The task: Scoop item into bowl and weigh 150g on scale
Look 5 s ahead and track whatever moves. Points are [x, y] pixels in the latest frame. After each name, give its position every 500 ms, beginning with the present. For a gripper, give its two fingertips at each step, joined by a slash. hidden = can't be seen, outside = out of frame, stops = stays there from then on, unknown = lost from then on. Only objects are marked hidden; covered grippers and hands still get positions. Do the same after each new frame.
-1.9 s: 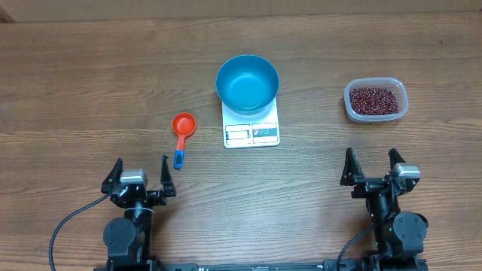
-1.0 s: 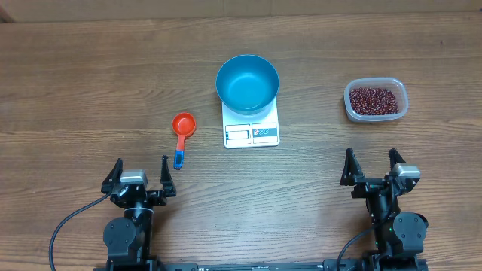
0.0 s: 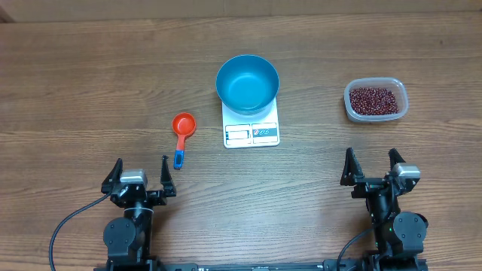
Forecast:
robot's left gripper: [123, 160]/[164, 158] [123, 160]/[164, 158] [123, 160]/[164, 158] [123, 161]/[164, 159] [118, 162]/[161, 160] [119, 155]/[161, 153] [120, 146]/[161, 144] [120, 141]/[161, 139] [123, 133]/[164, 131] [126, 133]/[166, 131] [128, 121]/[166, 120]

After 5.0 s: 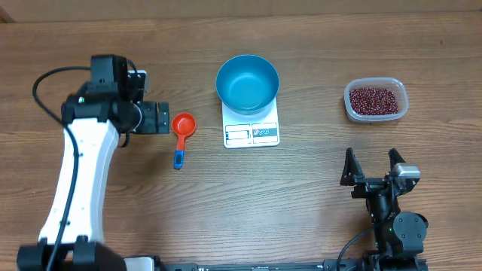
robot's left gripper: [128, 121]/[166, 120] [133, 126]/[170, 125] [134, 126]/[170, 125] [139, 130]/[174, 129] [143, 128]/[177, 129] [147, 124]/[181, 127] [152, 130]/[184, 132] stops

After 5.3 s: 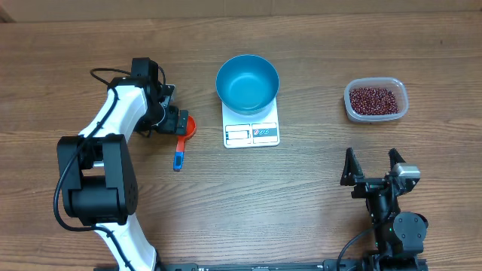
robot's left gripper: [152, 128]/[184, 130] [153, 128]/[184, 130] [153, 128]/[184, 130] [153, 127]/[184, 129] [159, 127]/[178, 129] [161, 128]/[176, 129] [162, 128]/[175, 129] [158, 127]/[180, 129] [158, 128]/[180, 130] [159, 128]/[179, 130] [165, 128]/[173, 129]

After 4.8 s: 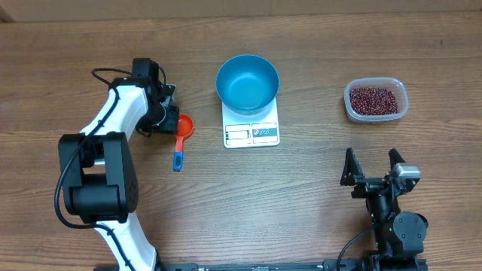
red measuring scoop with blue handle: [180, 137] [176, 138] [176, 139] [176, 139] [174, 134] [170, 115] [168, 107] [166, 102] stops
robot's left gripper: [163, 128]/[176, 129] [169, 128]/[170, 128] [169, 128]/[169, 128] [169, 128]/[169, 128] [168, 125]/[168, 125] [162, 104]/[162, 104] [159, 99]/[159, 99] [152, 90]/[152, 90] [152, 96]/[152, 96] [148, 98]/[148, 98] [144, 100]/[144, 100]

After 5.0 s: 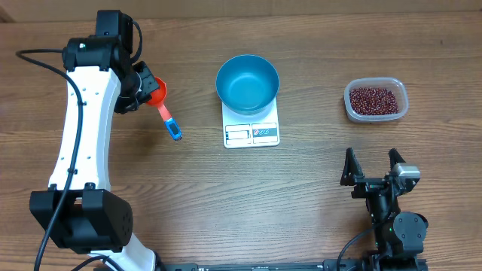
red measuring scoop with blue handle: [162, 102] [162, 102] [162, 102] [162, 102] [163, 104] [170, 100] [194, 100] [206, 102] [219, 103] [229, 103] [233, 102]
robot's left gripper: [144, 100]/[144, 100] [144, 100]/[144, 100] [144, 101]/[144, 100] [144, 101]/[144, 101] [144, 102]/[144, 102] [152, 102]/[152, 102] [175, 103]/[175, 103] [179, 104]/[179, 103] [198, 108]/[199, 107] [211, 110]/[211, 110] [216, 109]/[216, 109]
robot's right gripper: [350, 151]/[390, 150] [350, 151]/[390, 150] [350, 151]/[390, 150] [350, 151]/[390, 150] [350, 151]/[390, 150] [350, 151]/[390, 150] [350, 151]/[390, 150] [350, 151]/[390, 150] [350, 151]/[390, 150] [350, 151]/[382, 154] [342, 138]/[369, 143]

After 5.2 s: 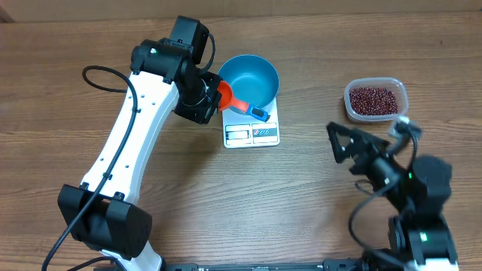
red measuring scoop with blue handle: [234, 102] [253, 103] [275, 106] [281, 110] [284, 109] [287, 110] [287, 113] [291, 128] [319, 137] [335, 137] [350, 136]
robot's left gripper: [216, 109]/[216, 109] [235, 112]/[235, 112] [256, 113]/[256, 113] [263, 119]/[263, 118] [266, 120]/[267, 119] [271, 120]/[271, 120] [264, 140]/[276, 101] [252, 135]/[281, 103] [238, 125]/[278, 116] [248, 117]/[249, 117] [246, 117]/[246, 117]
robot's right gripper: [329, 124]/[349, 127] [310, 105]/[311, 114] [296, 116]/[298, 125] [298, 112]/[300, 118] [300, 110]/[301, 114] [301, 111]/[301, 112] [300, 115]/[300, 115] [302, 131]/[302, 131] [327, 140]/[327, 140] [362, 136]/[362, 136] [366, 134]/[366, 134]

